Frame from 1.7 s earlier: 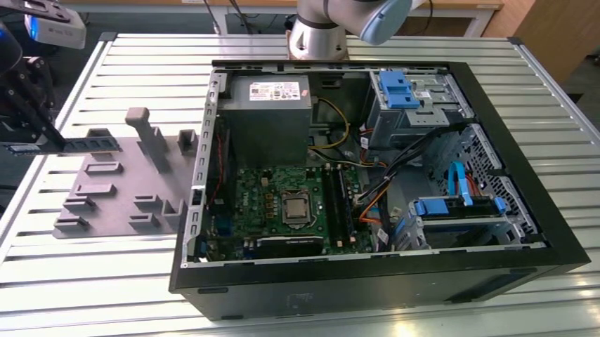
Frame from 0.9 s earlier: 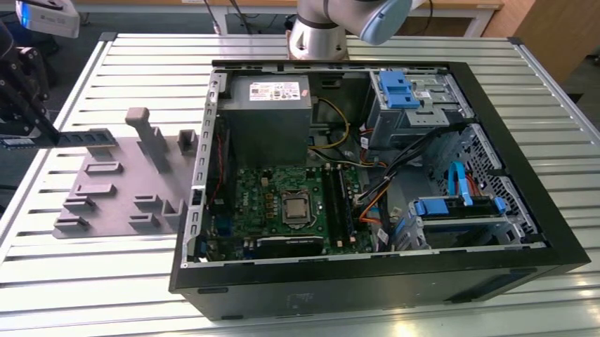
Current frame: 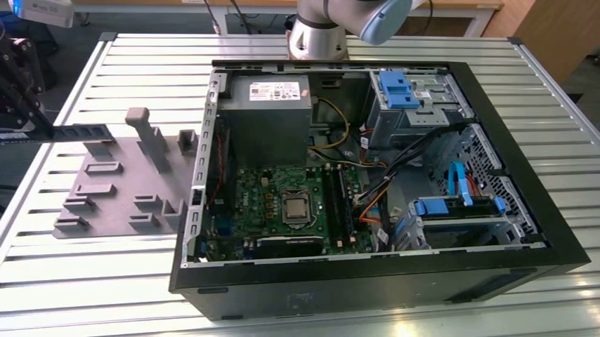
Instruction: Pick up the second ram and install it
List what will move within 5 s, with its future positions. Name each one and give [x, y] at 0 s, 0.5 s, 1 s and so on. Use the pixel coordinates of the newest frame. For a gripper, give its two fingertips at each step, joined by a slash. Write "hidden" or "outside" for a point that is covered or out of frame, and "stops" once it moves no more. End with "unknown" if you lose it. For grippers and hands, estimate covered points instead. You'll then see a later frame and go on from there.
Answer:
blue RAM stick: [51, 134] [48, 131] [46, 128] [43, 125] [40, 122] [38, 119] stops
gripper: [49, 139]/[48, 141] [47, 136]/[45, 138] [44, 133]/[43, 136] [42, 130]/[40, 133] [39, 127]/[37, 130] [36, 124]/[34, 127] [35, 122]/[34, 125] [36, 122]/[35, 125] stops

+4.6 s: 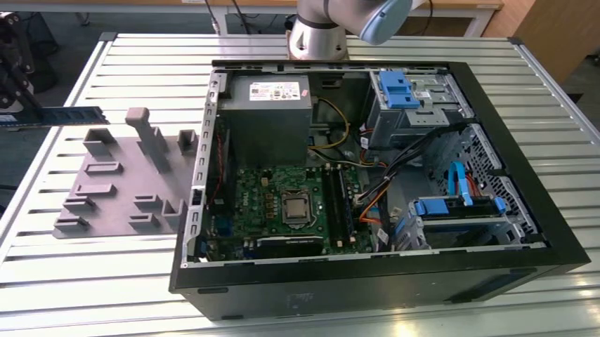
blue RAM stick: [41, 117] [42, 117] [44, 117] [46, 117] [48, 117] [50, 117] [52, 117] [54, 117] [61, 116] [67, 116] [74, 116]
gripper: [40, 122]/[38, 125] [41, 122]/[39, 125] [42, 122]/[40, 125] [44, 122]/[42, 125] [45, 122]/[43, 125] [47, 122]/[45, 125] [49, 122]/[48, 125] [53, 122]/[52, 125] [60, 122]/[59, 125] [69, 122]/[67, 125] [74, 122]/[73, 125]

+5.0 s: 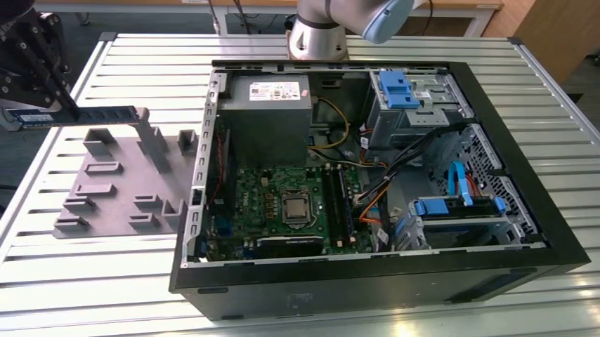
blue RAM stick: [74, 116] [73, 115] [72, 114] [73, 114] [75, 114] [79, 114] [82, 114] [85, 114] [88, 114] [91, 114] [94, 114]
gripper: [74, 122]/[73, 125] [73, 121]/[72, 124] [72, 120]/[71, 122] [72, 119]/[71, 122] [75, 119]/[74, 122] [78, 119]/[77, 122] [81, 119]/[80, 122] [84, 119]/[83, 122] [88, 119]/[87, 122] [91, 119]/[90, 122] [94, 119]/[93, 122]

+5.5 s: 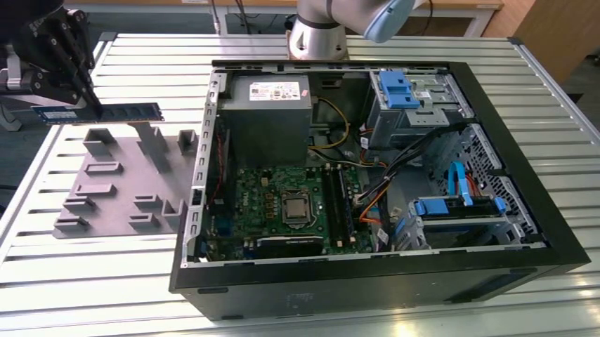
blue RAM stick: [97, 113] [101, 113] [103, 113] [105, 113] [108, 113] [111, 113] [114, 113] [117, 113] [119, 113] stops
gripper: [97, 119]/[96, 122] [99, 119]/[98, 122] [102, 119]/[100, 122] [104, 119]/[103, 122] [106, 119]/[105, 122] [110, 119]/[109, 122] [112, 119]/[111, 122] [115, 119]/[114, 121] [117, 119]/[116, 121] stops

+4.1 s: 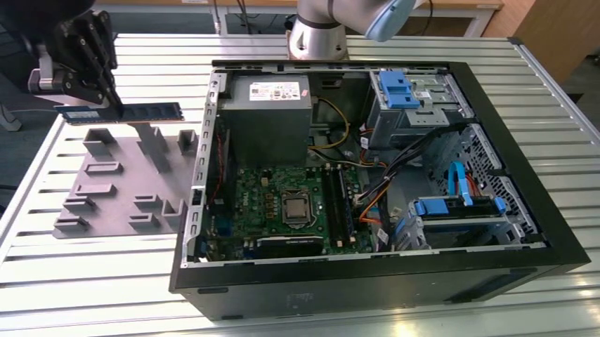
blue RAM stick: [119, 113] [121, 113] [124, 113] [127, 113] [129, 113] [131, 113] [133, 113] [136, 113] [138, 113] [141, 113] [143, 113]
gripper: [117, 119]/[117, 121] [120, 119]/[119, 121] [122, 119]/[121, 121] [124, 119]/[123, 121] [126, 119]/[126, 121] [129, 119]/[128, 121] [131, 119]/[130, 121] [133, 119]/[132, 121] [135, 119]/[135, 121] stops

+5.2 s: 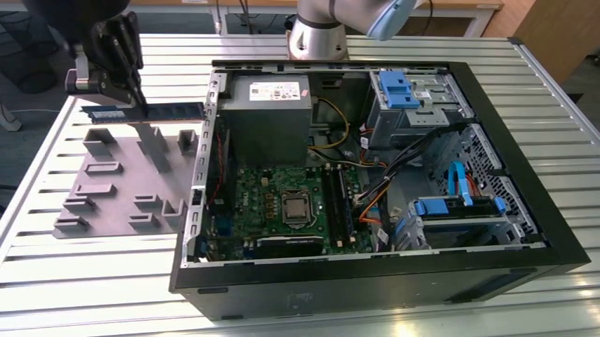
blue RAM stick: [144, 113] [147, 112] [151, 112] [154, 112] [157, 112] [160, 112] [163, 112] [167, 112] [178, 112] [189, 112] [205, 112]
gripper: [141, 119]/[140, 121] [144, 119]/[143, 121] [147, 119]/[147, 121] [150, 118]/[150, 121] [154, 118]/[153, 121] [157, 118]/[156, 121] [160, 118]/[159, 121] [164, 118]/[163, 121] [172, 118]/[171, 121] [184, 118]/[184, 121] [199, 118]/[198, 121]

